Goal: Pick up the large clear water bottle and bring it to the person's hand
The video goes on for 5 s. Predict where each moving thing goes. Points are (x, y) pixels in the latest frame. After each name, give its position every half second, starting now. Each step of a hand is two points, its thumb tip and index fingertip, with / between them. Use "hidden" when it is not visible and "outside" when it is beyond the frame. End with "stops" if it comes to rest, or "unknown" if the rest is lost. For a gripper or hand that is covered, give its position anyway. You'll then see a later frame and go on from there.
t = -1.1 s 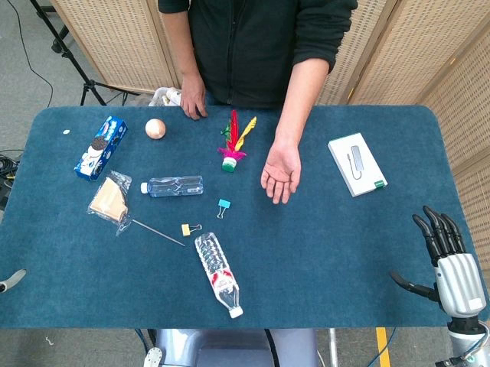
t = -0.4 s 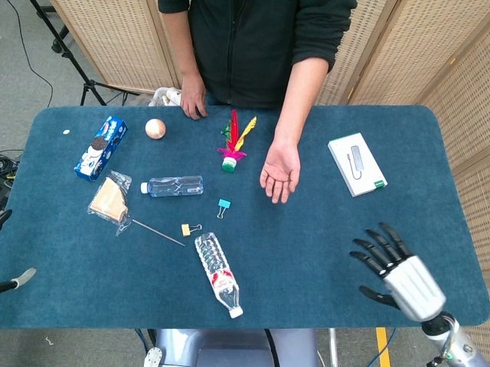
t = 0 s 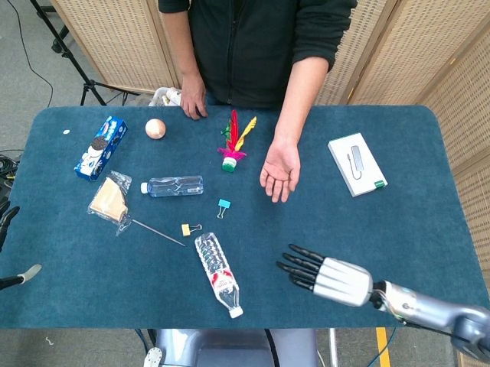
large clear water bottle with red label: (218, 274) (218, 274) (218, 274) (219, 274) (221, 275) (226, 253) (232, 215) (251, 183) (277, 168) (267, 168) (278, 171)
right robot hand: (291, 278)/(277, 263) (238, 295)/(217, 288) (205, 295)/(182, 287) (205, 289)/(183, 280) (210, 291)/(198, 283) (218, 274)/(211, 267) (226, 242)/(217, 234) (244, 207)/(235, 200) (269, 191)/(261, 183) (297, 175)/(279, 158) (370, 208)/(350, 167)
left robot hand: (41, 266)/(18, 208) (39, 262)/(18, 204) (37, 261)/(13, 203) (35, 260)/(11, 201) (35, 260)/(11, 201) (36, 260)/(13, 202) (38, 261)/(16, 202) (38, 260)/(17, 203) (41, 261)/(19, 203) (38, 261)/(17, 203) (36, 262)/(13, 204)

